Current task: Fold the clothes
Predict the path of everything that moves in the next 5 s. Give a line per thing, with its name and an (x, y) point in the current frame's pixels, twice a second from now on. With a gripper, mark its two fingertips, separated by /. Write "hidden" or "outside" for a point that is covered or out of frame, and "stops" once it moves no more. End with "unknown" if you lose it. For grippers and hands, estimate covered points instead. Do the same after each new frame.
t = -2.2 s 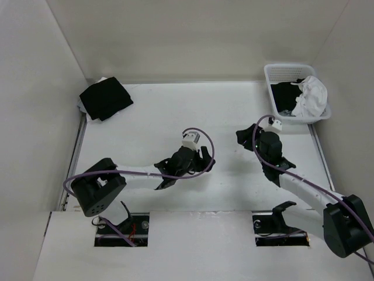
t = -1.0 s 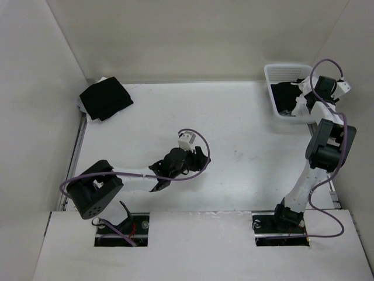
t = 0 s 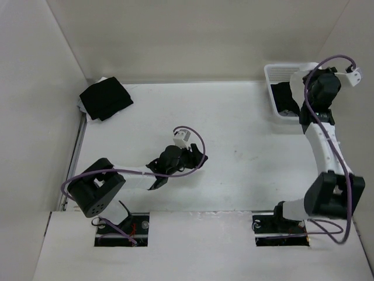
white tank top: (305, 88) (237, 124) (191, 152) (191, 152) (191, 152) (200, 151) (206, 142) (199, 124) (200, 130) (202, 136) (203, 140)
robot's left gripper: (198, 155)/(207, 156) (168, 138)/(176, 135) (157, 153)/(164, 150) (177, 177)/(182, 178) (178, 175)/(181, 176) (176, 147)/(178, 147) (174, 120)/(176, 120) (172, 101)/(174, 101) (193, 148)/(199, 149) (167, 144)/(172, 142) (171, 156)/(177, 155)
robot's right gripper: (314, 68)/(314, 68) (236, 88)/(239, 89) (206, 151)/(208, 152) (204, 169)/(208, 170) (201, 167)/(206, 168) (206, 156)/(206, 156) (221, 122)/(221, 122) (216, 90)/(216, 90) (230, 130)/(230, 130) (241, 141)/(241, 141) (232, 153)/(235, 155)

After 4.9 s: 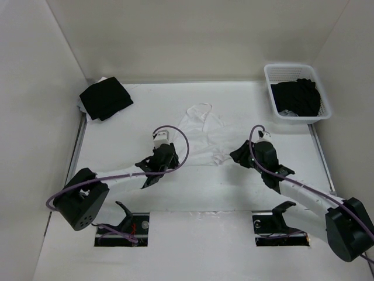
white tank top: (203, 140) (202, 141) (200, 143) (198, 144) (199, 146) (200, 151) (200, 152) stops
robot's left gripper: (171, 157)/(177, 156) (173, 150)/(175, 149) (160, 159)/(161, 158) (163, 166)/(164, 165) (163, 165)/(164, 164) (155, 169)/(159, 166) (153, 171)/(160, 168) (159, 165)/(162, 164) (159, 175)/(165, 173) (161, 172)/(165, 171) (164, 171)/(168, 170)
robot's right gripper: (231, 153)/(235, 155) (230, 158)/(234, 160) (235, 152)/(235, 152) (221, 163)/(226, 165) (216, 166)/(216, 166) (226, 187)/(230, 189) (223, 187)/(228, 190) (229, 180)/(229, 180) (233, 186)/(233, 186) stops

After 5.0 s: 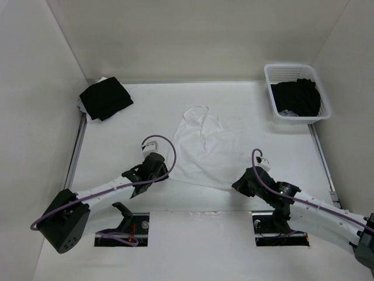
white tank top: (203, 153) (201, 152) (197, 149) (196, 138) (197, 93) (189, 131) (185, 157) (185, 155) (186, 145) stops
robot's left gripper: (164, 171)/(167, 171) (162, 162)/(163, 161) (128, 112)/(130, 111) (146, 97)/(147, 96) (142, 75)/(143, 74) (145, 154)/(146, 153) (145, 165)/(146, 164) (138, 138)/(139, 137) (140, 128)/(143, 124) (146, 163)/(151, 159) (150, 166)/(153, 164)
robot's right gripper: (233, 185)/(233, 185) (233, 176)/(233, 176) (267, 128)/(267, 128) (247, 95)/(247, 95) (247, 69)/(247, 69) (228, 163)/(228, 163) (225, 176)/(225, 176) (221, 128)/(221, 128) (214, 118)/(219, 121) (227, 150)/(227, 151) (225, 154)/(230, 156)

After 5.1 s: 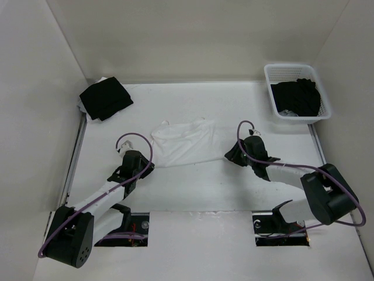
white tank top: (186, 143) (186, 143) (186, 147) (184, 167) (189, 175) (191, 157) (191, 157) (193, 162) (194, 162) (197, 162) (202, 163)
robot's left gripper: (150, 166)/(153, 164) (150, 166)/(151, 164) (149, 158)/(150, 158) (130, 146)/(131, 146) (145, 152)/(147, 151) (151, 129)/(153, 128) (149, 155)/(151, 154) (147, 170)/(150, 167) (165, 156)/(169, 154) (156, 150)/(159, 148) (160, 150)/(163, 148)
robot's right gripper: (225, 155)/(230, 157) (220, 154)/(224, 156) (221, 153)/(221, 153) (235, 164)/(235, 164) (233, 149)/(233, 149) (229, 131)/(229, 131) (229, 159)/(229, 159) (227, 171)/(232, 174) (225, 164)/(230, 167) (225, 165)/(225, 165) (236, 160)/(236, 160)

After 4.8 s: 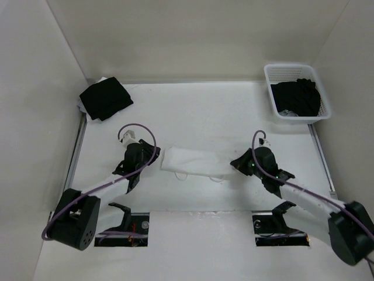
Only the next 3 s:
white tank top: (198, 162) (206, 163) (200, 160) stops
robot's left gripper: (156, 150)/(159, 148) (161, 154)/(164, 152) (163, 156)/(166, 154) (181, 155)/(185, 154) (173, 154)/(180, 153) (149, 158)/(158, 154) (152, 162)/(161, 159)
robot's right gripper: (231, 162)/(231, 162) (223, 157)/(223, 157) (191, 146)/(194, 147) (200, 146)/(200, 146) (227, 151)/(229, 151) (240, 139)/(248, 144) (240, 138)/(248, 143)

